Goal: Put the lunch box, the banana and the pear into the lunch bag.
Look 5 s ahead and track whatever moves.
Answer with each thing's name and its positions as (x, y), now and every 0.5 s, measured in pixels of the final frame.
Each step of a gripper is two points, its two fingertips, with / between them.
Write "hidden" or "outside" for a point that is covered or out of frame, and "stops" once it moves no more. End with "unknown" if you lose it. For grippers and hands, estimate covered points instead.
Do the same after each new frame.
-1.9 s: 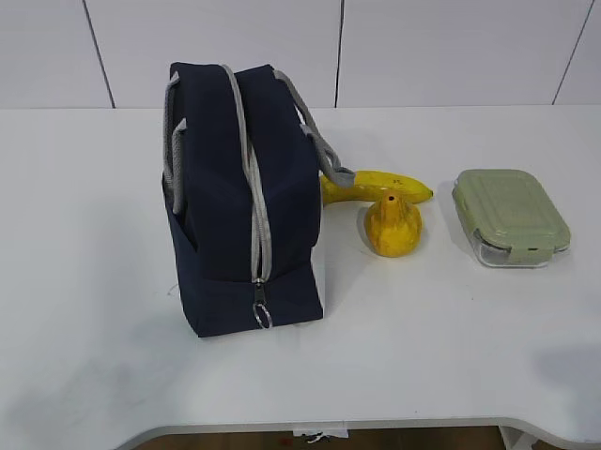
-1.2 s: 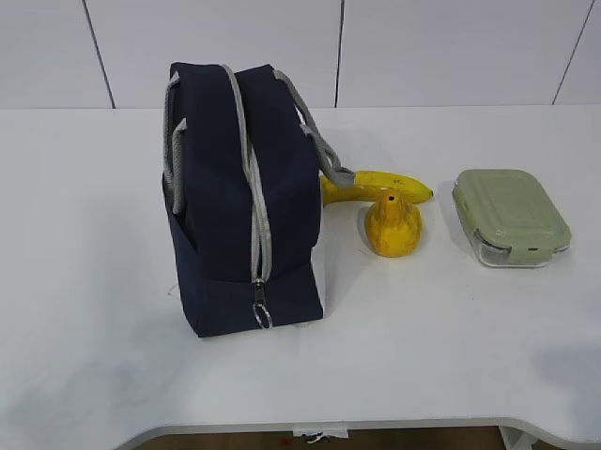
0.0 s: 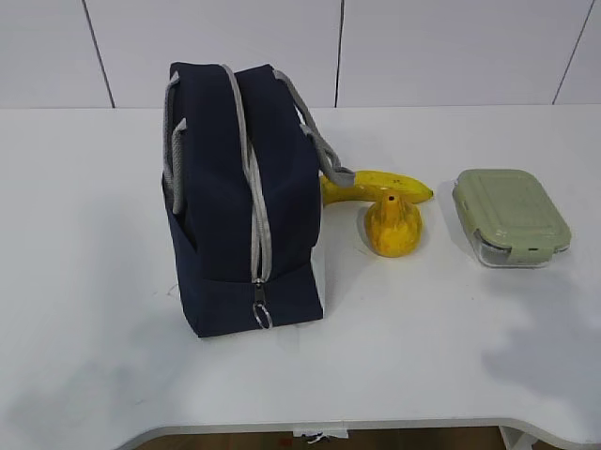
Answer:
robot's right gripper: outside outside (598, 173)/outside outside outside outside outside (585, 176)/outside (555, 202)/(577, 230) (542, 204)/(564, 229) (543, 202)/(566, 226)

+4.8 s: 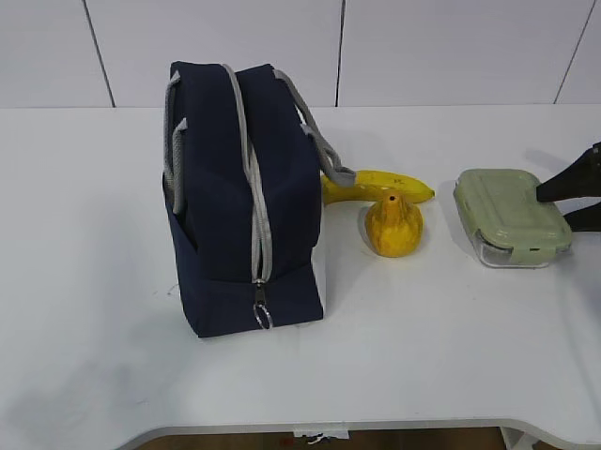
green-lidded lunch box: (511, 217) (511, 217) (511, 217) (506, 217) (499, 216) (494, 215) (491, 214) (497, 203) (518, 157) (512, 91) (420, 57)
robot's left gripper: outside outside outside outside outside outside outside outside outside outside (52, 148)/(75, 127)
robot's right gripper: (543, 203)/(567, 227) (542, 200)/(565, 224) (532, 208)/(552, 235) (524, 203)/(543, 232) (512, 202)/(530, 230) (513, 205)/(527, 225) (514, 206)/(526, 224) (519, 202)/(531, 221) (541, 147)/(555, 167) (535, 79)/(546, 103) (446, 45)/(456, 72)

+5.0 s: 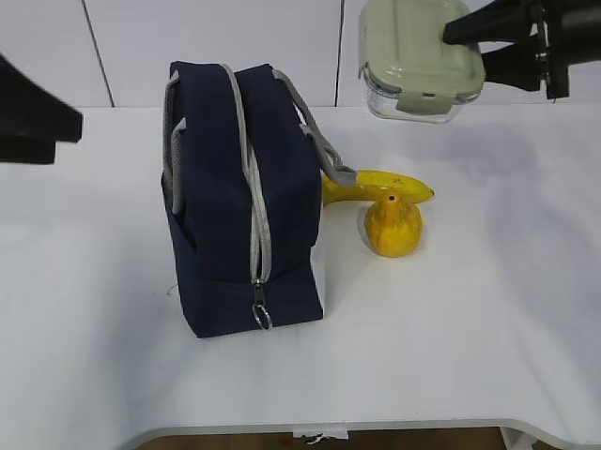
green-lidded lunch box: (420, 57) (368, 52) (332, 47) (331, 46) (291, 57) (292, 90) (293, 122) (280, 145) (253, 161) (245, 189) (241, 204)
navy lunch bag: (246, 200) (246, 200) (246, 200) (247, 200) (249, 198) (253, 194) (257, 191) (256, 190) (246, 197) (243, 208) (241, 214)
robot's left gripper: (52, 148)/(75, 127) (151, 114)/(175, 87) (189, 142)/(205, 130) (196, 143)/(197, 142) (198, 139)/(199, 138) (199, 138)/(200, 137) (200, 140)/(201, 139) (197, 131)/(198, 130) (197, 132)/(198, 131) (185, 158)/(186, 158) (188, 179)/(189, 178)
robot's right gripper: (446, 45)/(456, 72) (375, 21)/(387, 49) (364, 23)/(376, 52) (362, 22)/(375, 52) (327, 29)/(341, 59) (300, 44)/(316, 74) (302, 96)/(319, 119) (309, 123)/(330, 138) (267, 146)/(289, 160) (259, 185)/(280, 199) (260, 191)/(281, 204)

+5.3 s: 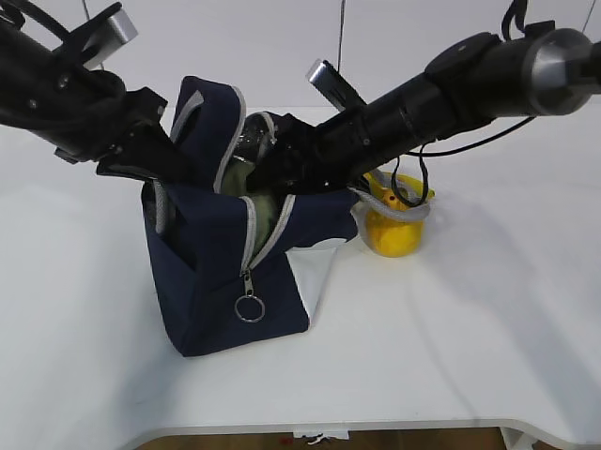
green-lidded lunch box: (239, 214) (236, 232) (234, 236) stops
yellow banana: (372, 187) (372, 187) (372, 187) (372, 187) (372, 187) (372, 187) (372, 187) (372, 187) (373, 186) (376, 185) (386, 176)
robot's left gripper: (188, 181)/(189, 181) (188, 183)/(189, 182) (179, 196)/(180, 195) (178, 202)/(178, 202) (173, 208)/(174, 208) (164, 220)/(165, 220) (154, 230)/(155, 230) stops
robot's right gripper: (258, 186)/(284, 201) (281, 161)/(316, 172) (348, 96)/(385, 90) (393, 133)/(426, 118) (383, 163)/(407, 142) (379, 157)/(402, 136) (367, 178)/(390, 154) (368, 179)/(384, 151) (365, 195)/(381, 168) (368, 199)/(377, 182) (394, 186)/(406, 173)

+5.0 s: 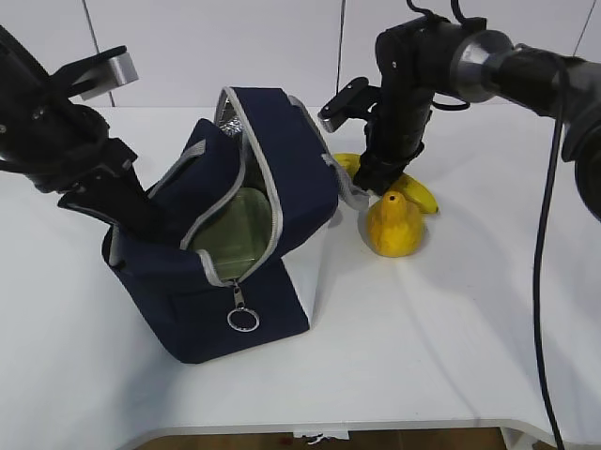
green-lidded lunch box: (231, 240) (231, 240) (231, 240) (237, 240) (244, 239) hidden hidden hidden hidden hidden hidden
yellow banana: (385, 178) (403, 150) (408, 37) (364, 37) (320, 36) (291, 51) (273, 78) (260, 100) (258, 121) (256, 141) (256, 141)
navy lunch bag: (230, 225) (230, 225) (231, 224) (240, 211) (249, 198) (254, 190) (256, 187) stops
robot's left gripper: (152, 232)/(153, 232) (153, 231)/(153, 231) (158, 228)/(158, 228) (180, 201)/(181, 200) (202, 125)/(203, 124) (202, 116)/(203, 116) (205, 104)/(205, 103) (205, 103)/(206, 103) (206, 104)/(206, 103) (204, 108)/(205, 107) (204, 108)/(204, 107)
robot's right gripper: (391, 188)/(401, 175) (416, 163)/(431, 151) (422, 54)/(444, 46) outside (321, 23)/(346, 37) (277, 69)/(299, 86) (272, 87)/(293, 104) (268, 123)/(287, 137) (262, 121)/(296, 146) (315, 76)/(354, 90) (422, 102)/(465, 95)

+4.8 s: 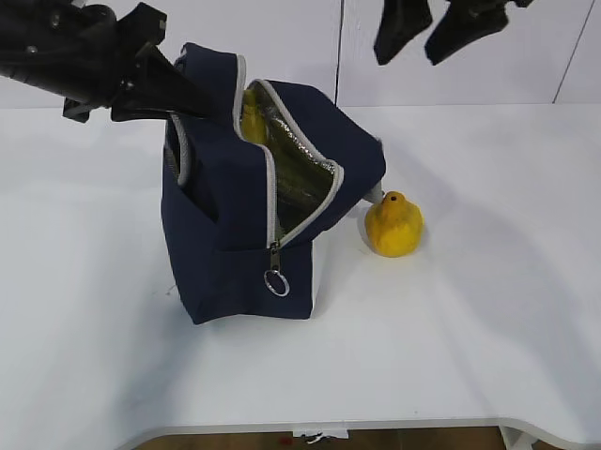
yellow banana: (256, 141) (256, 141) (256, 141) (256, 142) (255, 143) (252, 144) (235, 153) (232, 157) stops
navy lunch bag: (255, 183) (255, 183) (256, 184) (257, 185) (257, 186) (255, 187) (242, 195) (235, 195) stops
robot's left gripper: (204, 108)/(204, 107) (204, 108)/(205, 108) (204, 110)/(205, 109) (204, 111)/(205, 110) (204, 111)/(205, 110) (204, 112)/(205, 111) (174, 127)/(175, 126) (161, 129)/(162, 128) stops
robot's right gripper: (389, 62)/(432, 62) (414, 137)/(455, 130) (394, 187)/(433, 181) (394, 202)/(431, 196) (397, 202)/(432, 195) (398, 194)/(434, 188) (394, 194)/(430, 189) (384, 196)/(420, 193) (386, 203)/(421, 199) (382, 207)/(417, 203) (392, 214)/(416, 211)

